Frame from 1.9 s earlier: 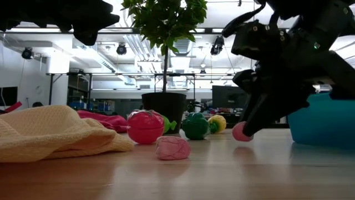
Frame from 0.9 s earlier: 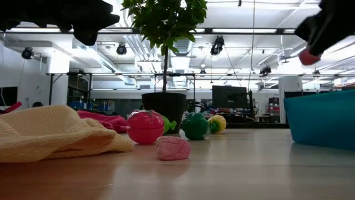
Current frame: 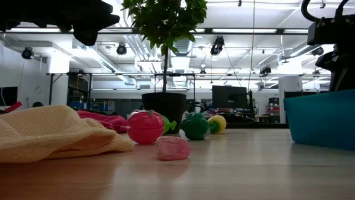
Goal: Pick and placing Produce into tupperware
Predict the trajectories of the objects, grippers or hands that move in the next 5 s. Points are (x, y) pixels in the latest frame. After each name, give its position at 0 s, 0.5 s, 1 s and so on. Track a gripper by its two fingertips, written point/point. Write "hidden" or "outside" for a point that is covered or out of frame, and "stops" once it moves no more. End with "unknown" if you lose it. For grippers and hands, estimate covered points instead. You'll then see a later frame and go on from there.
robot's right gripper: (334, 103)/(331, 103) (337, 104)/(333, 104) (339, 105)/(332, 104) (345, 105)/(335, 105) (339, 96)/(328, 98) (313, 35)/(296, 46) (284, 6)/(252, 26) (214, 60)/(196, 71) (183, 126)/(168, 125) (182, 155)/(169, 148) (179, 153)/(171, 149)

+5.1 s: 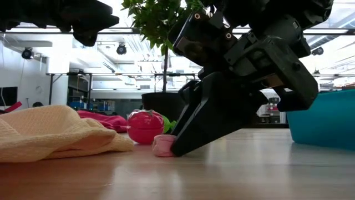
wrinkled pink toy produce: (168, 146) (171, 132) (203, 76) (262, 32) (301, 59) (322, 88) (328, 96) hidden hidden hidden hidden
robot's right gripper: (178, 153)/(171, 149) (176, 146)/(173, 145) (205, 71)/(203, 72) (267, 28)/(265, 30) (308, 68)/(305, 70) (326, 90)/(324, 91) (334, 101)/(331, 102) (339, 116)/(336, 116) (338, 120)/(335, 120) (339, 116)/(331, 116) (328, 92)/(314, 98)

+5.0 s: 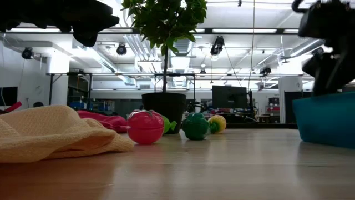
robot's right gripper: (328, 92)/(314, 98) (302, 10)/(281, 23) (301, 13)/(281, 25) (282, 15)/(253, 31) (250, 3)/(229, 20) (219, 59)/(199, 62) (205, 104)/(188, 101) (206, 109)/(190, 106) (208, 119)/(190, 113) (204, 131)/(186, 123) (205, 140)/(188, 131)

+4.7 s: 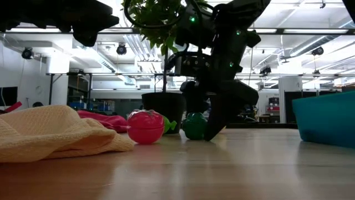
dark green toy pepper: (195, 126) (195, 126) (195, 126) (193, 121) (198, 85) (246, 74) (294, 62) (328, 65) (331, 88) hidden hidden
robot's right gripper: (206, 141)/(187, 131) (205, 140)/(190, 132) (202, 138)/(191, 132) (201, 133)/(191, 128) (202, 94)/(194, 94) (248, 25)/(238, 34) (310, 38)/(295, 50) (343, 72)/(323, 82) (347, 103)/(327, 108) (349, 121)/(328, 122) (347, 110)/(320, 114)

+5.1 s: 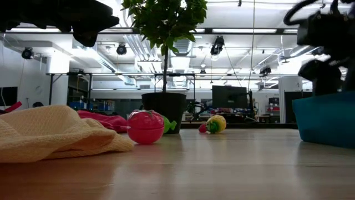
robot's left gripper: (116, 20)/(111, 12) (116, 20)/(111, 12) (116, 20)/(112, 12) (116, 20)/(112, 12) (117, 20)/(112, 13) (117, 20)/(112, 13) (117, 20)/(113, 13) (128, 19)/(125, 13) (142, 31)/(142, 28) (149, 42)/(145, 34) (145, 68)/(136, 56)
robot's right gripper: (343, 101)/(315, 107) (280, 35)/(259, 47) outside/(236, 3) outside outside (275, 13)/(275, 13) (280, 30)/(280, 30) (281, 20)/(281, 20) (281, 4)/(281, 4) (279, 6)/(279, 6) (278, 7)/(278, 7)

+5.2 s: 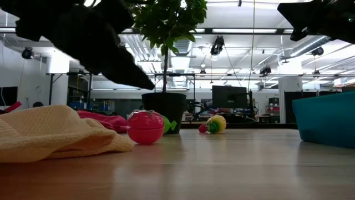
red toy tomato: (145, 127) (145, 127) (145, 127) (145, 127) (145, 127) (145, 127) (145, 127) (145, 127) (146, 127) (165, 107) (194, 77)
robot's left gripper: (149, 83)/(141, 77) (156, 103)/(148, 103) (159, 72)/(153, 63) (156, 80)/(147, 72) (152, 85)/(143, 78) (147, 102)/(136, 101) (150, 118)/(138, 124) (152, 124)/(140, 131) (149, 126)/(140, 132) (159, 116)/(151, 121) (209, 58)/(208, 58)
robot's right gripper: (278, 7)/(278, 7) (278, 7)/(278, 7) (278, 6)/(278, 6) (278, 6)/(278, 6) (278, 6)/(278, 6) (278, 7)/(278, 7) (275, 11)/(275, 11) (275, 10)/(275, 10) (275, 10)/(275, 10) (275, 10)/(275, 10) outside

